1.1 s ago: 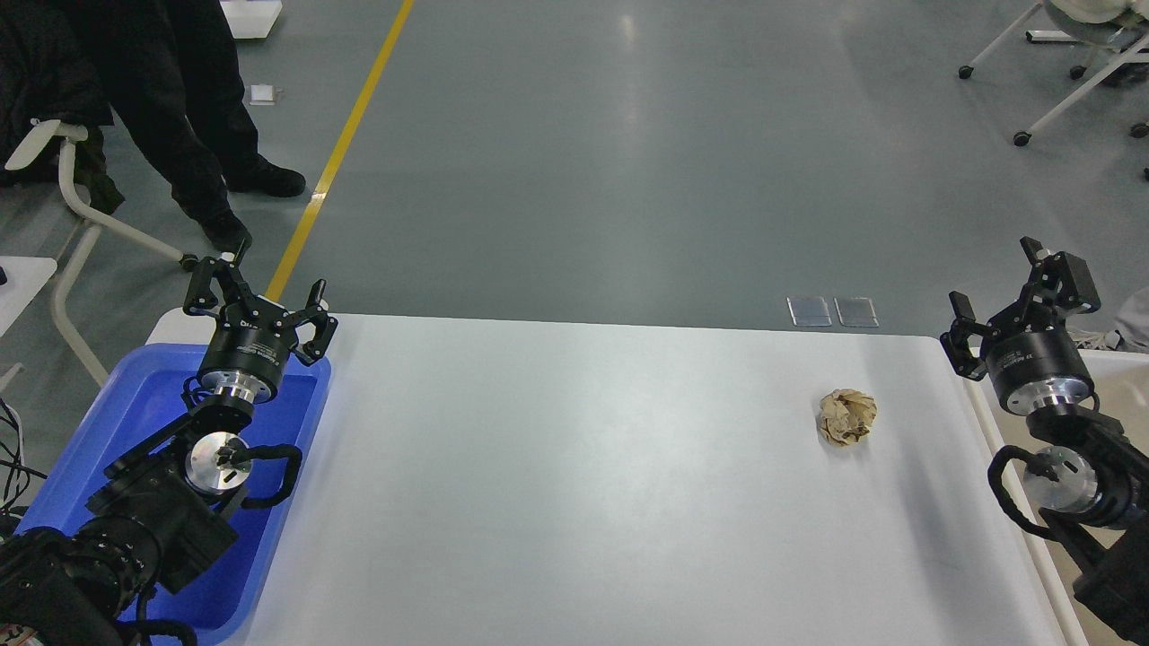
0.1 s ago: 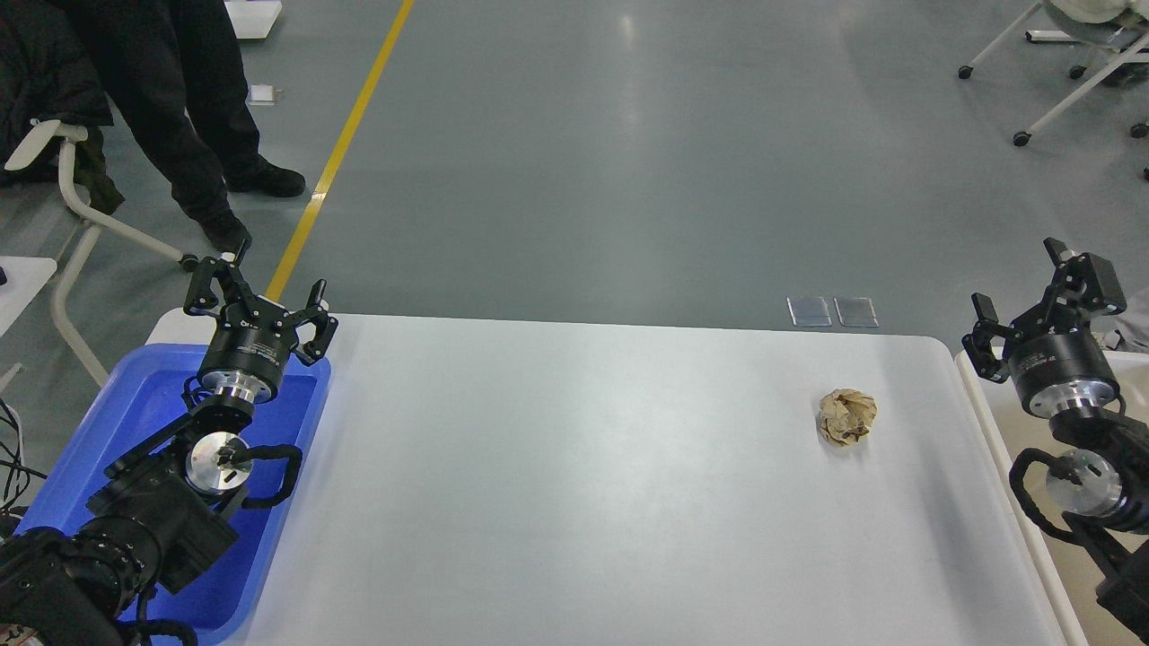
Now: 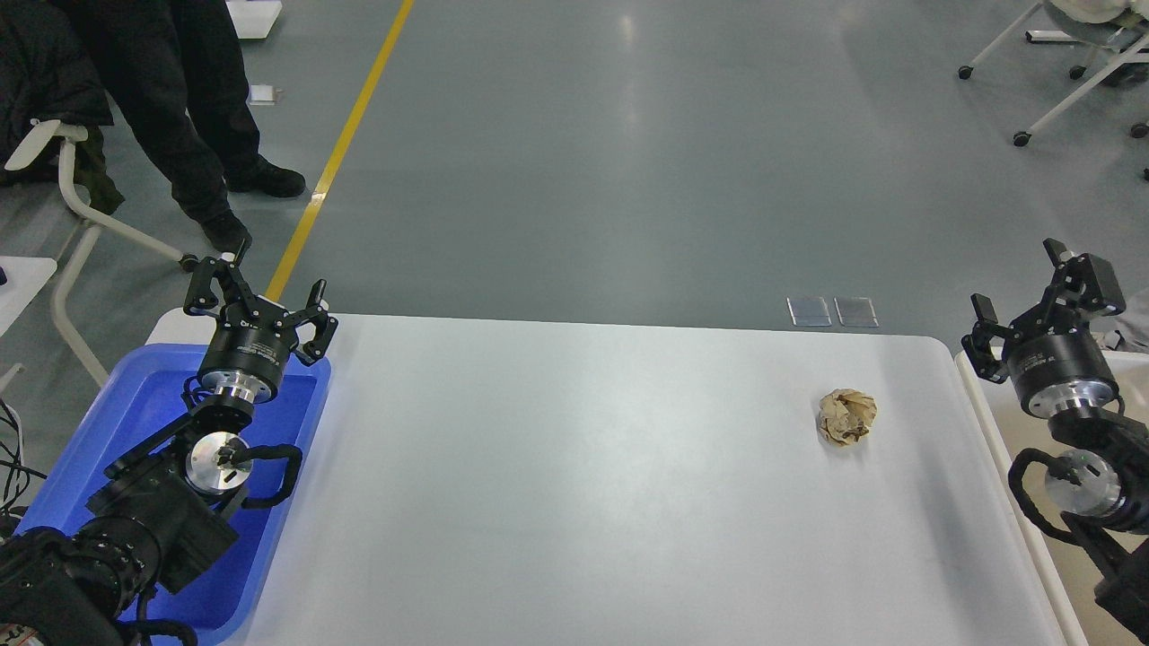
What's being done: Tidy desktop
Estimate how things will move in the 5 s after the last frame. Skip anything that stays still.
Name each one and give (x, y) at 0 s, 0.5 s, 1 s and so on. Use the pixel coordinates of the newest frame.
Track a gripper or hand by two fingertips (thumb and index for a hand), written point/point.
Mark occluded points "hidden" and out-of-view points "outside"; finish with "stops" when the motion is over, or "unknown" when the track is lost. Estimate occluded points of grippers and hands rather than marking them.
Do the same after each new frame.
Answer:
crumpled brown paper ball: (847, 416) (847, 416) (847, 416) (847, 416) (847, 416) (846, 417) (840, 418) (833, 420) (829, 419) (823, 417) (816, 404)
hand on the left: outside outside outside (241, 37)/(242, 56) (355, 58)/(351, 73) (504, 24)/(496, 35) (501, 88)/(496, 100) (634, 100)/(630, 118) (595, 92)/(586, 106) (641, 63)/(632, 77) (598, 62)/(589, 75)
hand on the right: outside outside outside outside outside outside outside (702, 23)/(697, 38) (763, 43)/(761, 58) (811, 55)/(808, 69) (788, 63)/(786, 76)
robot's right gripper: (1062, 239)/(994, 287) (1066, 229)/(1002, 280) (1036, 216)/(1021, 276) (904, 248)/(944, 286) (832, 311)/(887, 326) (825, 356)/(881, 365) (803, 377)/(858, 385) (796, 387)/(852, 394) (794, 394)/(840, 398) (816, 402)/(816, 402) (808, 392)/(808, 392)

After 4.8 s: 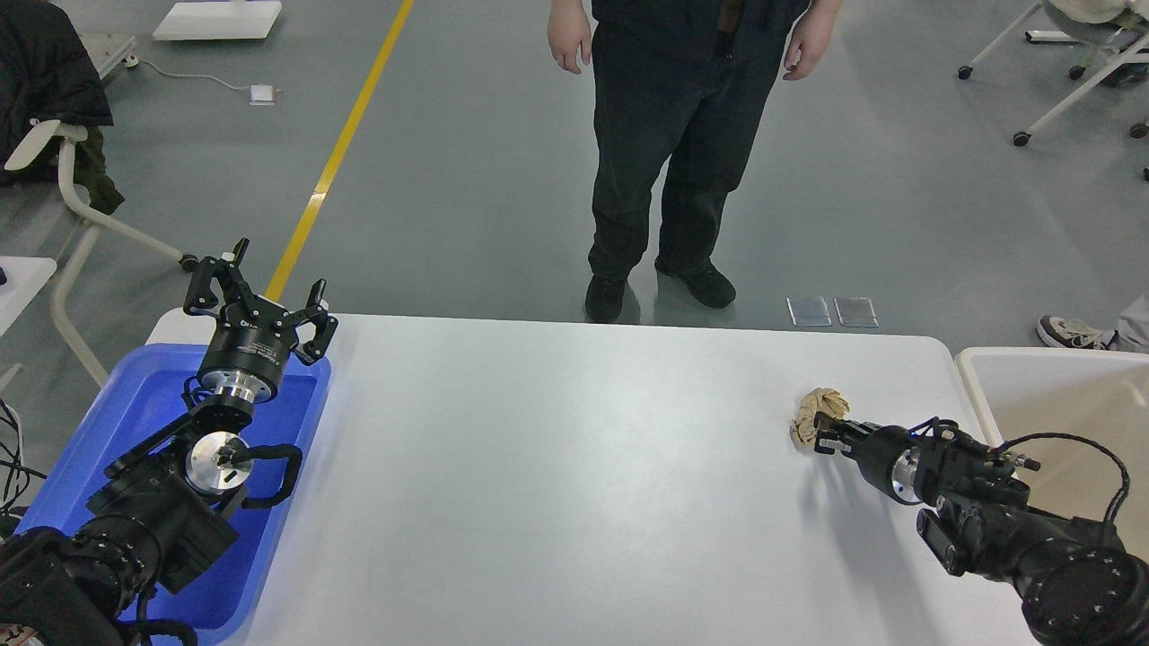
crumpled brown paper ball: (819, 418) (810, 378) (825, 323) (870, 254) (1010, 196) (1142, 203) hidden hidden (1074, 506) hidden hidden
hand on the left: (587, 59)/(578, 72) (616, 66)/(607, 80) (624, 71)/(615, 84) (628, 74)/(619, 86) (627, 74)/(619, 87) (628, 74)/(621, 88) (630, 74)/(621, 88) (634, 70)/(625, 84) (634, 69)/(625, 83) (648, 71)/(639, 85) (667, 70)/(658, 85)
hand on the right: (788, 65)/(786, 77) (787, 60)/(784, 74) (795, 56)/(792, 69) (798, 57)/(794, 70) (792, 55)/(789, 69) (788, 54)/(785, 66) (790, 56)/(786, 70) (793, 52)/(790, 66) (795, 54)/(791, 68) (803, 52)/(799, 65) (821, 55)/(818, 67)
robot's right gripper: (814, 403)/(814, 403) (793, 366)/(793, 366) (825, 307)/(825, 307) (851, 230)/(851, 230) (977, 123)/(977, 123) outside outside outside (1133, 441)/outside outside outside

